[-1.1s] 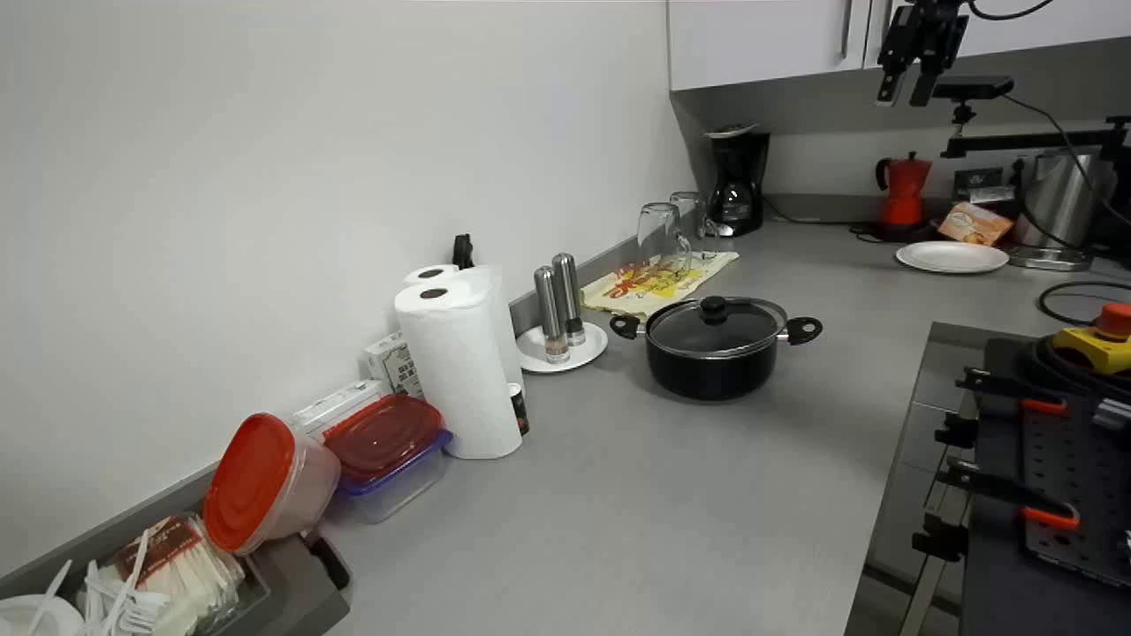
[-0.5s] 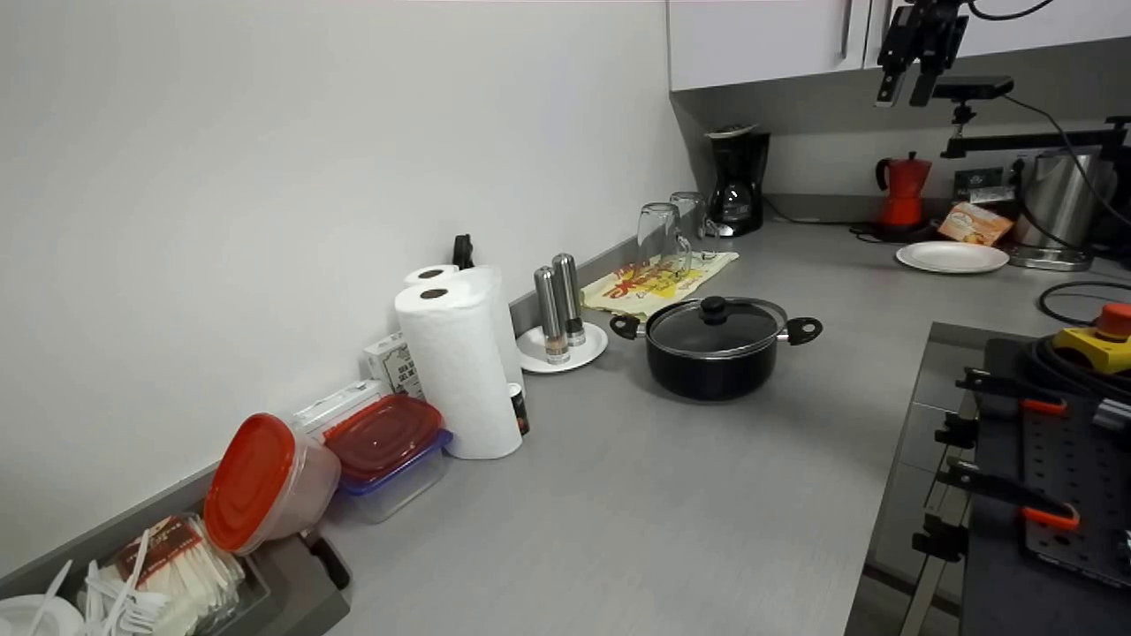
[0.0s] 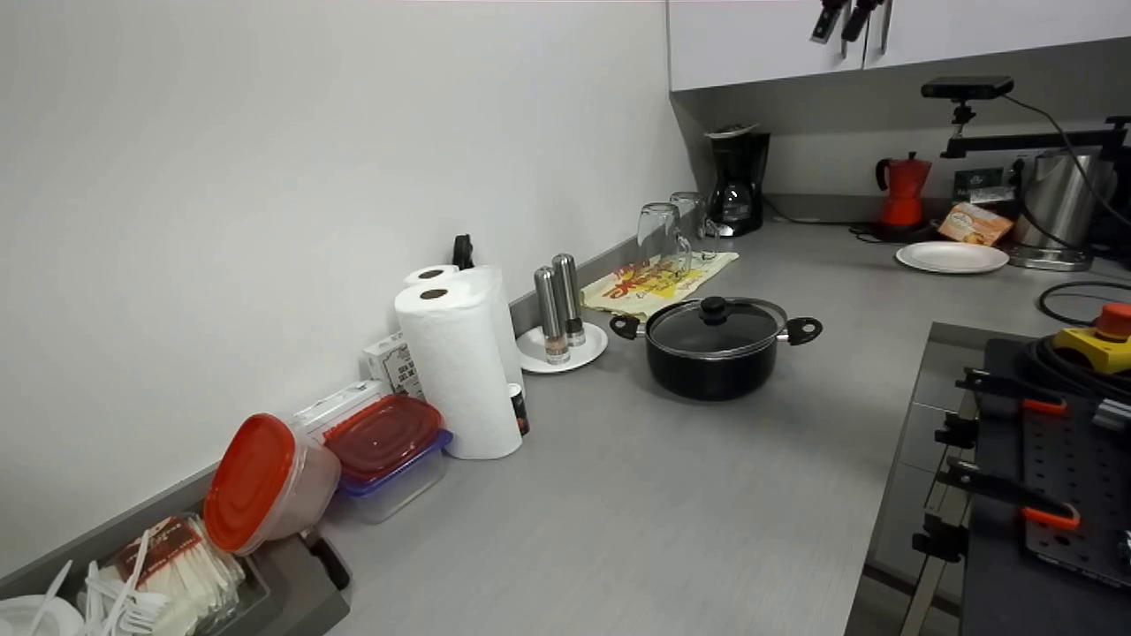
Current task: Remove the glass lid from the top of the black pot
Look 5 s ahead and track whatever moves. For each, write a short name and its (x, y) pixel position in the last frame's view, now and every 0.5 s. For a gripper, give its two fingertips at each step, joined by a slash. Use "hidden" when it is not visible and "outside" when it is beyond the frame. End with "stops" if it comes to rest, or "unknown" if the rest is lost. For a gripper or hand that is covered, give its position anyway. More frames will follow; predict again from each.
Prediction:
glass lid with black knob: (716, 325) (716, 325) (716, 325) (716, 325) (716, 325) (716, 325) (716, 325) (716, 325) (720, 322) (720, 319) (690, 306)
gripper: (848, 40)/(819, 44) (730, 21)/(703, 29) (681, 137)/(659, 152) (695, 213)/(675, 231) (719, 247)/(702, 266) (721, 274)/(706, 295) (719, 287)/(707, 310) (724, 288)/(712, 311) (723, 293)/(715, 309) (724, 294)/(718, 306) (697, 273)/(691, 284)

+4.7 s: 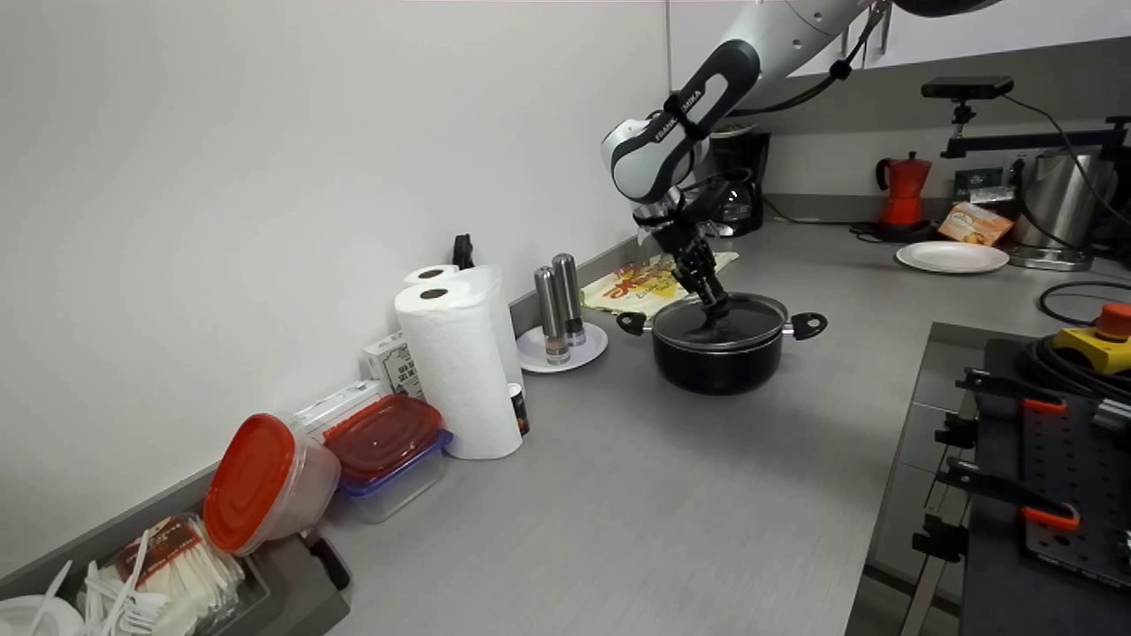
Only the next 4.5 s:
glass lid with black knob: (719, 318) (675, 301) (631, 283) (629, 353) (636, 431) (659, 471) (682, 480) (696, 487) stops
gripper: (721, 292)/(714, 304) (683, 260)/(677, 271) (634, 246)/(633, 257) (591, 304)/(596, 321) (631, 395)/(639, 419) (649, 432)/(658, 458) (669, 444)/(682, 469) (677, 445)/(691, 470) (686, 456)/(700, 481) (685, 450)/(703, 482)

